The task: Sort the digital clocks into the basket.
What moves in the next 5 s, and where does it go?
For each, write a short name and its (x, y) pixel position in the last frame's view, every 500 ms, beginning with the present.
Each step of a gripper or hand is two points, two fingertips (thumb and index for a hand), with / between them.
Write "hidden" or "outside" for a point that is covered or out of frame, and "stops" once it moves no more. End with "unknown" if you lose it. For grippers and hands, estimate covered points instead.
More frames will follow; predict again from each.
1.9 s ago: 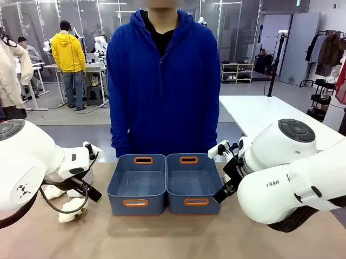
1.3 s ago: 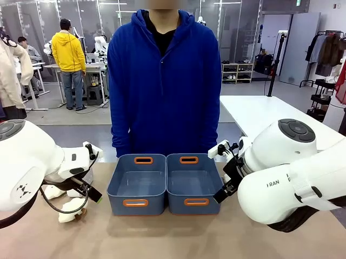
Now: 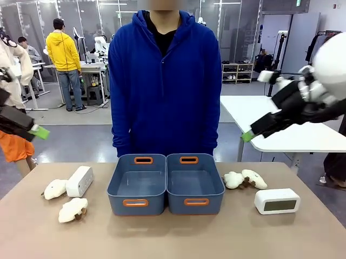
white cloud plush toy: (73, 210) (73, 210) (73, 210) (73, 210) (73, 210) (77, 206) (98, 189) (118, 172) (136, 164) (144, 185) (144, 185)
hand on the left: outside outside outside (114, 138)/(114, 147) (103, 160)/(97, 171) (92, 188)/(80, 201) (111, 175)/(103, 186) (129, 162)/(126, 172) (146, 157)/(147, 166) (153, 178)/(155, 191) outside
hand on the right: outside outside outside outside outside (195, 160)/(199, 166) (198, 160)/(202, 166) (201, 161)/(205, 167) (206, 161)/(210, 167) (217, 160)/(221, 165) (213, 158)/(218, 161)
robot's left gripper: (50, 136)/(38, 138) (2, 137)/outside outside outside stops
robot's right gripper: (258, 138)/(241, 140) (305, 137)/(286, 138) (327, 138)/(307, 135) (327, 138)/(307, 134) (327, 138)/(307, 134) (327, 138)/(307, 134) (327, 138)/(307, 134) (327, 138)/(307, 134) (327, 138)/(307, 134) (327, 138)/(307, 134) (326, 139)/(314, 149)

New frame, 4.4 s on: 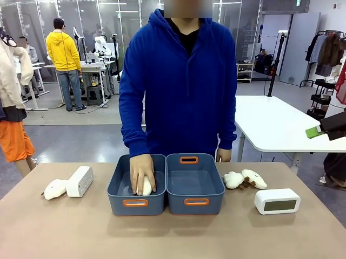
white digital clock: (277, 201) (277, 201) (277, 201) (277, 201) (277, 201) (277, 200) (284, 194) (322, 165) (344, 147) (345, 147) (338, 147)
white cloud plush toy: (234, 180) (234, 180) (234, 180) (234, 180) (234, 180) (234, 180) (234, 180) (234, 179) (231, 166) (188, 156) (147, 160)
hand on the left: (153, 178)/(155, 191) outside outside outside outside outside outside outside (149, 161)/(145, 167) (146, 159)/(142, 165) (143, 158)/(139, 163)
hand on the right: (217, 161)/(222, 165) (214, 158)/(218, 162) (210, 155)/(215, 159) (207, 153)/(211, 156) (210, 152)/(215, 156) (214, 152)/(219, 156) (218, 154)/(223, 159) (223, 167)/(228, 177) (223, 161)/(228, 173) (178, 151)/(181, 161) (146, 153)/(148, 161)
robot's right gripper: (327, 138)/(307, 134) (327, 138)/(311, 144) (295, 156)/(302, 173) (281, 171)/(297, 189) (272, 185)/(285, 202) (269, 204)/(274, 210) (272, 205)/(272, 205) (285, 179)/(291, 188) outside outside outside

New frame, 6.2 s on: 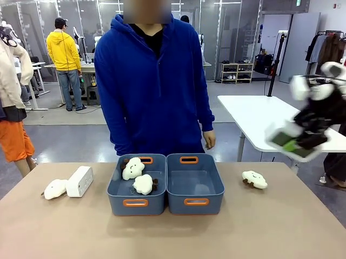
white digital clock: (293, 141) (220, 158) (196, 174) (193, 189) (193, 192) stops
white cloud plush toy: (56, 189) (56, 189) (56, 189) (56, 189) (56, 189) (56, 189) (56, 189) (55, 188) (54, 186) (57, 179) (76, 146)
hand on the left: outside outside outside (152, 159)/(148, 165) (153, 155)/(150, 161) (136, 154)/(132, 160) (94, 155)/(91, 159) (78, 162)/(73, 170) (70, 171)/(61, 185) (67, 172)/(55, 189) (89, 141)/(74, 152)
hand on the right: (206, 146)/(209, 149) outside outside outside outside outside outside outside outside (189, 157)/(194, 163) (199, 157)/(203, 163)
robot's right gripper: (287, 139)/(289, 149) (212, 156)/(210, 166) (193, 173)/(191, 182) (191, 183)/(190, 197) (191, 177)/(190, 194) (191, 178)/(190, 195) (191, 178)/(190, 195) (226, 161)/(222, 176) (285, 169)/(279, 174) (311, 159)/(304, 162) (311, 159)/(304, 162)

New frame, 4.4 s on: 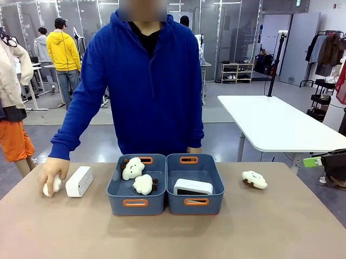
white digital clock: (79, 182) (79, 182) (79, 182) (79, 182) (79, 182) (79, 182) (79, 182) (75, 179) (70, 176) (66, 173) (67, 155)
white cloud plush toy: (53, 185) (72, 153) (99, 150) (131, 168) (143, 175) stops
white cloud plush toy: (254, 180) (254, 180) (254, 180) (254, 180) (254, 180) (254, 180) (254, 180) (254, 180) (254, 180) (254, 181) (238, 158)
hand on the left: (63, 179)/(51, 196) (84, 147)/(71, 159) (112, 144)/(99, 153) (143, 161)/(133, 167) (146, 142)/(139, 147) outside outside outside outside (153, 155)/(149, 161) (154, 156)/(150, 162)
hand on the right: (188, 157)/(192, 163) (197, 157)/(201, 163) (205, 157)/(208, 162) (211, 157)/(214, 161) (207, 155)/(210, 160) (205, 153)/(210, 157) (208, 154)/(212, 159) (219, 163)/(226, 170) (230, 173)/(240, 182) (241, 182)/(254, 193) (226, 155)/(235, 167)
robot's left gripper: outside outside outside (8, 144)/outside (62, 165)/(38, 161) (79, 176)/(57, 174) (89, 182)/(69, 181) (84, 187)/(77, 186) (84, 186)/(73, 186) (66, 179)/(56, 178) (53, 163)/(48, 160)

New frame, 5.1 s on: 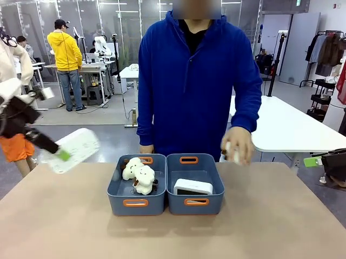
white digital clock: (71, 151) (59, 115) hidden (5, 94) (71, 107) (137, 131) (176, 148) (195, 160) (192, 172) stops
white cloud plush toy: (143, 175) (143, 175) (144, 178) (144, 178) (138, 177) stops
white cloud plush toy: (234, 153) (165, 144) (142, 169) (141, 168) (129, 181) (124, 186) stops
hand on the left: (154, 156)/(150, 162) (148, 152)/(145, 159) (145, 149)/(143, 153) (141, 152)/(138, 156) outside outside outside outside (144, 159)/(140, 165) (148, 159)/(144, 165) (152, 159)/(148, 165)
hand on the right: (222, 149)/(230, 161) (150, 145)/(155, 151) (131, 167)/(126, 175) (136, 130)/(130, 146) (189, 140)/(187, 149) outside outside (208, 156)/(212, 160) (204, 158)/(208, 164) (208, 159)/(212, 165) (211, 160)/(216, 166)
robot's left gripper: (68, 159)/(64, 156) (62, 127)/(58, 125) outside outside (47, 107)/(43, 106) (152, 146)/(146, 138) (175, 156)/(170, 147) (198, 166)/(186, 152) (197, 161)/(184, 147) stops

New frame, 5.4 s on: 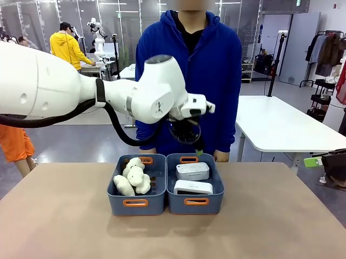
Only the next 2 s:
hand on the left: (155, 159)/(151, 165) (161, 159)/(156, 165) (154, 159)/(150, 165) (148, 159)/(144, 165) (141, 159)/(137, 165)
hand on the right: (214, 160)/(219, 166) (218, 161)/(223, 167) (213, 161)/(218, 167) (208, 161)/(213, 167) (203, 161)/(208, 167)
robot's left gripper: (199, 155)/(185, 143) (177, 128)/(159, 133) (175, 127)/(157, 133) (172, 126)/(154, 133) (154, 124)/(139, 129)

